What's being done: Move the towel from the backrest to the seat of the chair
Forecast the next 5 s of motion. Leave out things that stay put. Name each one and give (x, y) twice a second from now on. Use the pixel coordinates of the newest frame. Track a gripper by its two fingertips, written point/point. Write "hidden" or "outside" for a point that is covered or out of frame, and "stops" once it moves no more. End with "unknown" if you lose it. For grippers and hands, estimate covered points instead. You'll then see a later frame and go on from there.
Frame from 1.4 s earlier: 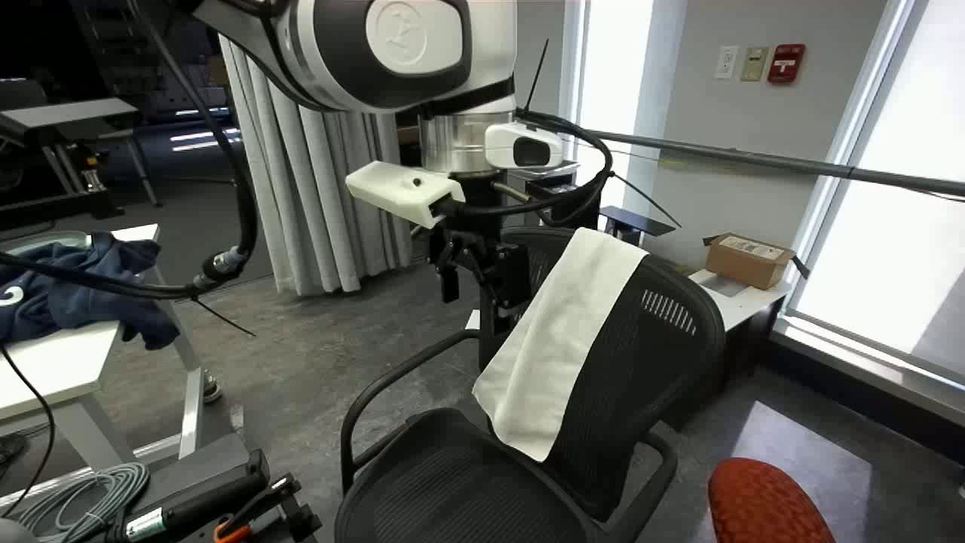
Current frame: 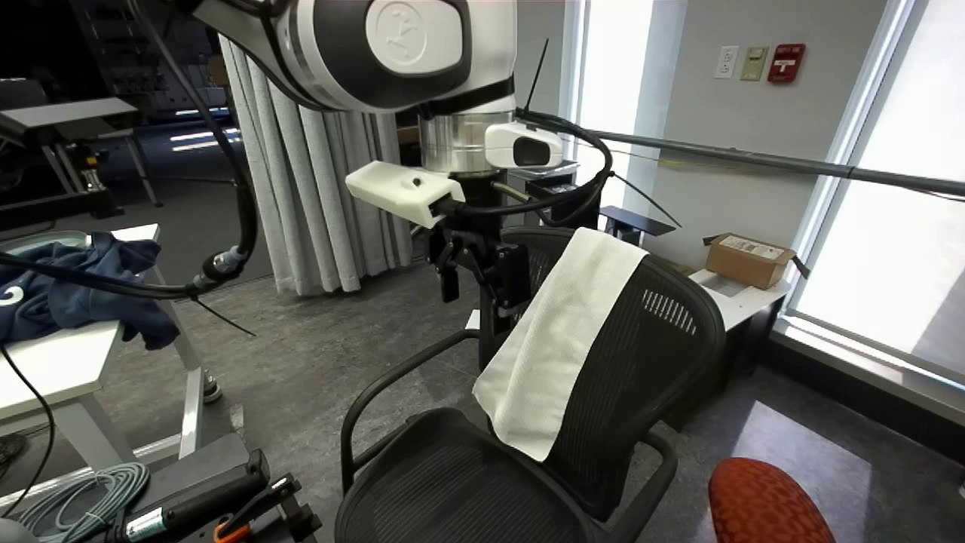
gripper: (501, 330)/(455, 302) (505, 321)/(459, 295) (549, 272)/(504, 253) (606, 233)/(559, 219) (620, 228)/(576, 215) (621, 226)/(577, 213) (614, 224)/(578, 208) (614, 243)/(582, 226) (619, 252)/(595, 238) (611, 246)/(604, 242) (608, 245)/(605, 243)

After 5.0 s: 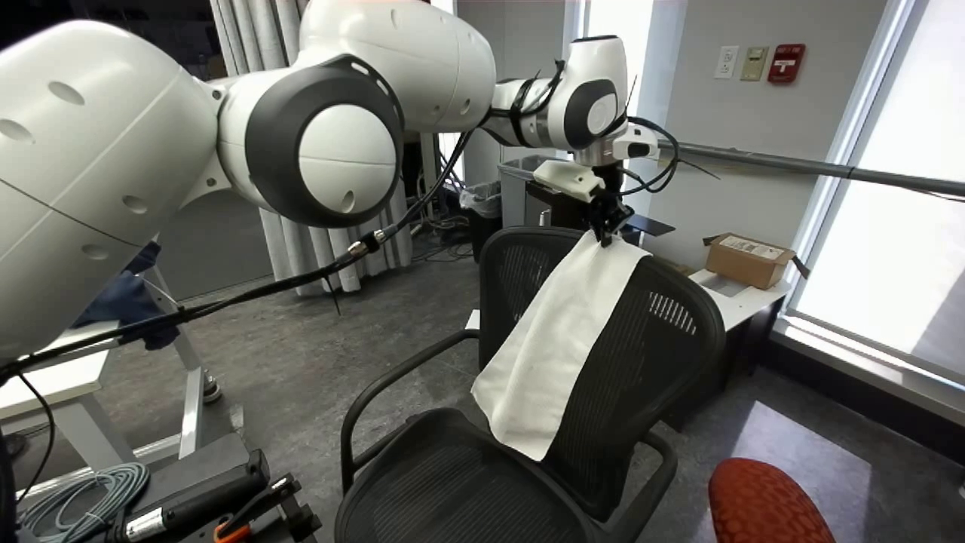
white towel: (556, 341) (551, 338) (547, 332) (545, 328) (544, 328) (543, 333) (539, 346) (531, 364) (524, 384) (515, 417) (506, 449)
gripper: (608, 245)/(605, 243) (592, 232)/(588, 231) (574, 223)/(570, 222) (566, 215)/(562, 215) (565, 216)/(560, 215) (565, 217)/(560, 216) (546, 260)/(541, 259) (515, 344)/(510, 343) (510, 355)/(506, 354) (507, 378)/(503, 376) (490, 434)/(486, 432)

